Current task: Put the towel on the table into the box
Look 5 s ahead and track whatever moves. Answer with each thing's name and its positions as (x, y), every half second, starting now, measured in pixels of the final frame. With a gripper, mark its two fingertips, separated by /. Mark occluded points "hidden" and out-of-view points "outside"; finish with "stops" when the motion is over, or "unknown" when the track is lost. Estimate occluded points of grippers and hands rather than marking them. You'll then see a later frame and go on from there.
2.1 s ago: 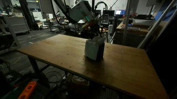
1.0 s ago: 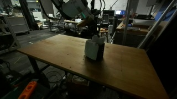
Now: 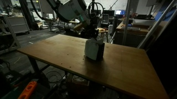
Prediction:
gripper: (97, 42)/(96, 42) (94, 44)/(93, 44) (92, 46)/(91, 46) (92, 46)/(91, 46) (94, 41)/(93, 41) (97, 34)/(90, 34) (96, 35)/(93, 35) (97, 37)/(97, 37) (96, 40)/(96, 40) (96, 44)/(95, 44) (95, 49)/(95, 49)

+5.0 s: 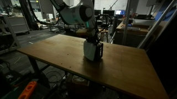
gripper: (95, 49)/(95, 49) (95, 51)/(94, 51) (96, 49)/(96, 49) (97, 39)/(97, 39) (95, 37)/(94, 37) (89, 42)/(89, 42) (87, 46)/(87, 46) (90, 51)/(90, 51) (93, 55)/(92, 54) (94, 58)/(93, 58) (96, 58)/(90, 56)

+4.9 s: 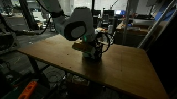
gripper: (95, 59)/(91, 57) (96, 55)/(86, 52) (96, 57)/(88, 53) (94, 58)/(92, 58) (95, 59)/(90, 57) (96, 58)/(86, 54) (98, 58)/(87, 55) (98, 56)/(87, 53) (95, 56)/(88, 54) (91, 56)/(91, 56) (92, 54)/(92, 53)

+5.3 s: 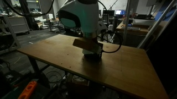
light grey towel: (89, 48) (88, 46) (87, 43) (87, 43) (88, 45) (88, 44) (88, 45) (88, 46) stops
gripper: (92, 50)/(92, 50) (89, 44)/(88, 44) (86, 38)/(85, 38) (87, 40)/(87, 40) (90, 41)/(90, 41) (91, 40)/(90, 40) (90, 41)/(90, 41) (90, 42)/(90, 42) (90, 43)/(90, 43) (92, 46)/(92, 46) (92, 47)/(92, 47)

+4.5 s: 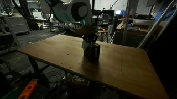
light grey towel: (88, 47) (88, 47) (88, 47) (86, 47) (83, 46) (82, 45) (80, 45) (78, 45) (77, 45) stops
black perforated box: (92, 51) (92, 51) (91, 52) (89, 52) (85, 51) (82, 50) (80, 50) (78, 50) stops
gripper: (93, 46)/(92, 46) (92, 47)/(92, 47) (92, 47)/(91, 47) (89, 47)/(89, 47) (85, 46)/(85, 46) (84, 44)/(83, 44) (81, 45)/(80, 45) (79, 46)/(79, 46) (76, 46)/(76, 46) (77, 47)/(77, 46) (78, 48)/(77, 46)

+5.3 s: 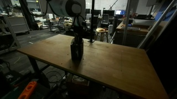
gripper: (79, 49)/(77, 46) (80, 45)/(77, 42) (78, 41)/(75, 39) (75, 40)/(75, 39) (77, 40)/(77, 40) (78, 41)/(78, 41) (79, 46)/(79, 46) (80, 50)/(80, 50) (80, 51)/(80, 51) (80, 47)/(80, 47) (81, 39)/(81, 39)

